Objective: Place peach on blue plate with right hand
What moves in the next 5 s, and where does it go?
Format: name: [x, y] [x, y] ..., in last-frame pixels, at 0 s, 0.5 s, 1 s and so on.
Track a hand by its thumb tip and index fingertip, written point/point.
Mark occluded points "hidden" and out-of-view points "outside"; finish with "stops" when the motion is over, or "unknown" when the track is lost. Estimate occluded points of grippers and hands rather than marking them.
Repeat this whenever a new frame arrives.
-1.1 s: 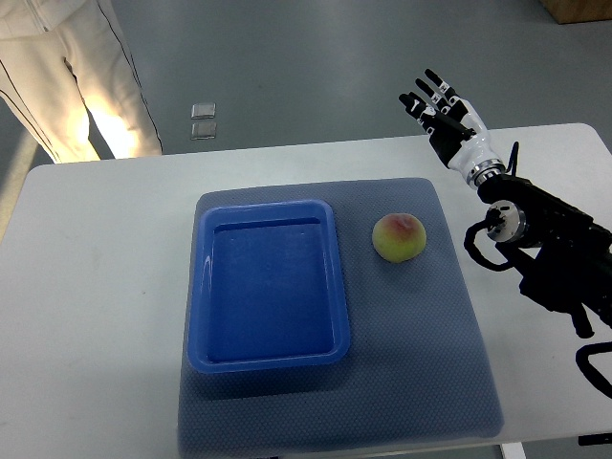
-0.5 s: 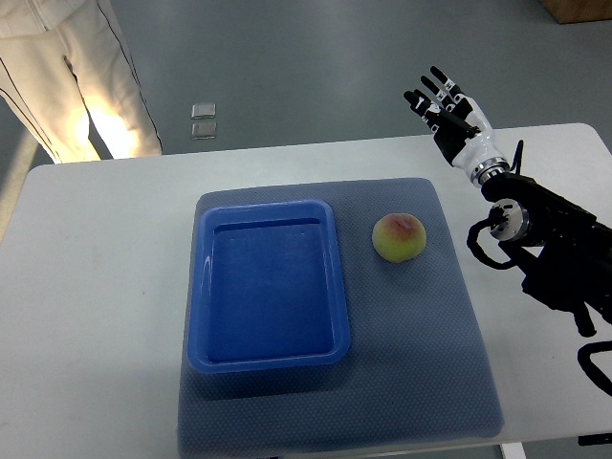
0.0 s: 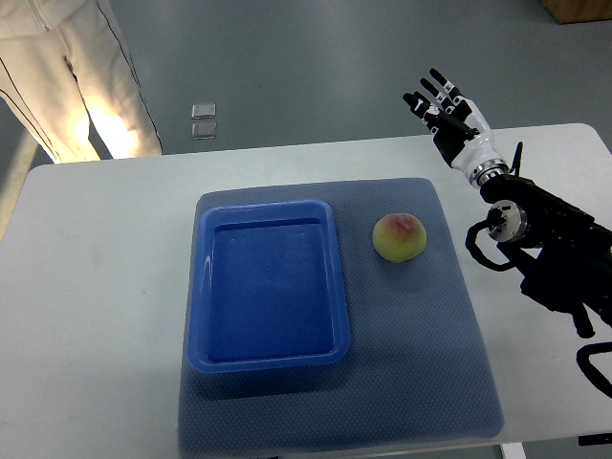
yellow-red peach: [399, 237] [399, 237] [399, 237] [399, 237] [399, 237] [399, 237] [399, 237] [399, 237] [398, 236] [384, 221] [310, 215]
right robot hand: [405, 98]/[432, 71] [405, 99]/[432, 74] [406, 127]/[416, 86] [407, 156]/[399, 99] [412, 190]/[383, 131] [425, 233]/[369, 195] [425, 252]/[366, 217] [420, 259]/[364, 225] [415, 258]/[366, 231] [400, 243]/[354, 217] [329, 236]/[280, 212]

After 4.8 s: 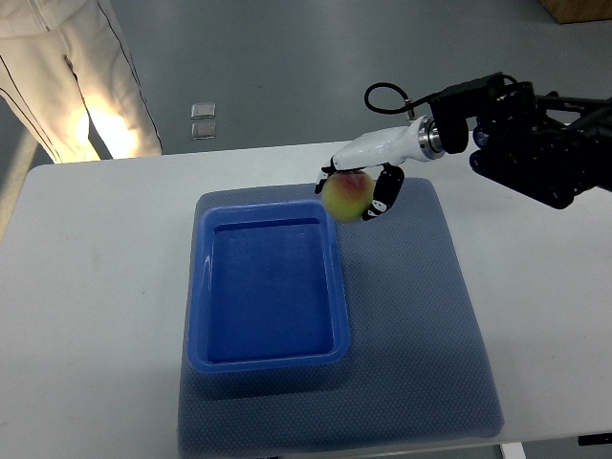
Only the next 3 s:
yellow-red peach: [348, 196] [256, 242] [260, 256] [264, 271] [267, 279] stops
right robot hand: [365, 218]/[318, 191] [278, 263]/[225, 241] [285, 257]/[229, 227] [292, 251]/[234, 212] [310, 207]/[274, 154] [354, 143]/[362, 90] [387, 139]/[410, 106]

